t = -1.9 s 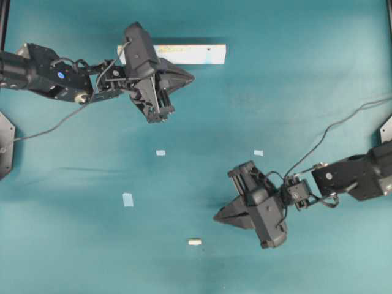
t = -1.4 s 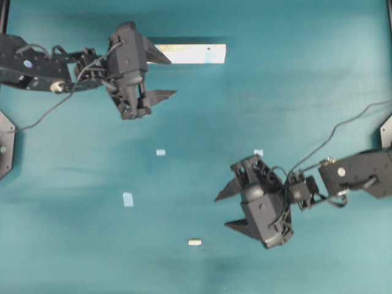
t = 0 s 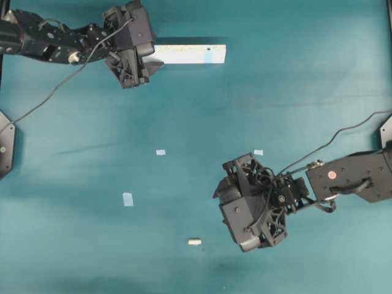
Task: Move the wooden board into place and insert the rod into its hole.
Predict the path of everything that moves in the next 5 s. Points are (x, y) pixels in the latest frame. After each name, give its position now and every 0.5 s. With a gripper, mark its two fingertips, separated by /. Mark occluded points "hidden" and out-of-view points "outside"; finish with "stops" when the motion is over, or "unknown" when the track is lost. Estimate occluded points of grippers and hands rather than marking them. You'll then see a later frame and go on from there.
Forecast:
white wooden board: (171, 54) (171, 53) (174, 47) (180, 48) (195, 93) (207, 124) (215, 137) (215, 140) (214, 142) (212, 143) (211, 144)
robot's left gripper: (152, 32)/(161, 68) (153, 33)/(162, 69) (155, 50)/(158, 61) (162, 42)/(166, 54) (178, 98)/(179, 109) (189, 122)/(191, 133) (196, 136)/(197, 147) (195, 138)/(196, 149) (194, 140)/(196, 151) (192, 141)/(193, 152) (193, 134)/(196, 161)
robot's right gripper: (222, 232)/(211, 200) (220, 226)/(209, 194) stops

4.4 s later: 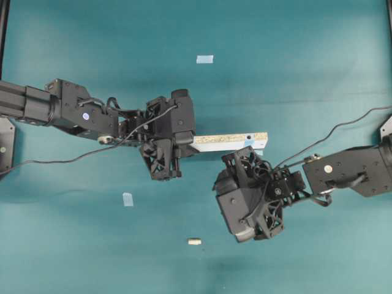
robot's left gripper: (192, 141)/(193, 152) (193, 134)/(196, 161) (193, 134)/(195, 161) (189, 135)/(191, 161) (185, 135)/(187, 161) (183, 136)/(185, 162) (182, 136)/(185, 162) (181, 138)/(183, 164) stops
robot's right gripper: (220, 223)/(210, 191) (220, 223)/(210, 191) (218, 224)/(207, 192) (206, 241)/(203, 208) (182, 249)/(183, 215) (178, 256)/(183, 224) (178, 257)/(182, 226) (176, 256)/(179, 228) (177, 249)/(179, 234) (177, 245)/(178, 239) (178, 239)/(179, 234)

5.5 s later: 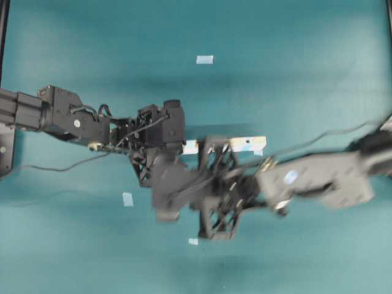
short wooden rod: hidden (217, 173) (233, 142) (238, 137) (242, 134) (245, 132) (244, 133) (241, 136) (242, 139) (244, 140) (245, 140)
robot's left gripper: (181, 141)/(183, 167) (181, 141)/(183, 167) (181, 141)/(183, 167) (186, 137)/(188, 162) (188, 141)/(189, 154) stops
robot's right gripper: (179, 197)/(179, 192) (215, 177)/(214, 172) (235, 146)/(234, 141) (246, 138)/(245, 133) (243, 139)/(242, 134) (255, 133)/(255, 129) (244, 135)/(243, 131) (245, 139)/(245, 135) (245, 141)/(245, 137) (249, 143)/(249, 139) (251, 144)/(250, 140)

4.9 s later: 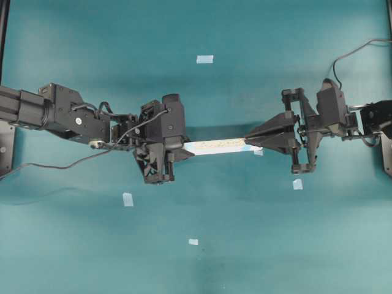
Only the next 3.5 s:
robot's left gripper: (187, 144)/(188, 156) (187, 144)/(188, 156) (187, 145)/(188, 157) (187, 145)/(188, 157) (187, 145)/(188, 157) (186, 141)/(188, 163) (181, 134)/(183, 167) (171, 132)/(173, 166)
robot's right gripper: (251, 144)/(251, 140) (252, 144)/(251, 141) (257, 143)/(257, 143) (257, 142)/(257, 142) (261, 133)/(261, 133) (264, 145)/(264, 111) (269, 141)/(270, 105) (274, 145)/(274, 109)

